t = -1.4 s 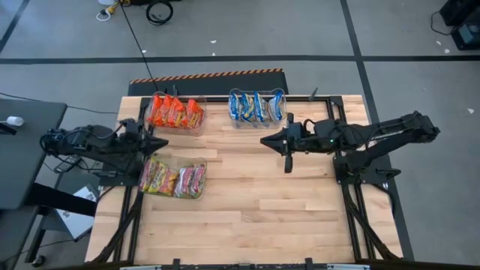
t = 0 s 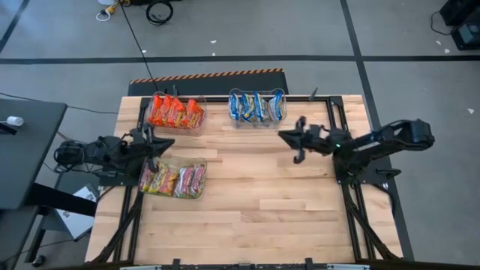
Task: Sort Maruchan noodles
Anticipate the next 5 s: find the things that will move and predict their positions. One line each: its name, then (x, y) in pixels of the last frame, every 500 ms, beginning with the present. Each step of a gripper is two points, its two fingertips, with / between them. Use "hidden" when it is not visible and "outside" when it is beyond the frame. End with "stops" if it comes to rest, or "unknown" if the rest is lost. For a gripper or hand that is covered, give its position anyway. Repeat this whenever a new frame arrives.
robot's left gripper: (176, 140)/(176, 141) (186, 151)/(187, 152) (186, 166)/(186, 167) (180, 172)/(179, 173) (180, 171)/(180, 172) (180, 170)/(180, 171) (182, 166)/(182, 167) (182, 166)/(182, 167) (186, 170)/(186, 171) stops
robot's right gripper: (275, 133)/(275, 131) (284, 132)/(284, 130) (278, 141)/(278, 140) (283, 142)/(283, 141) (288, 149)/(288, 148) (295, 151)/(295, 149) stops

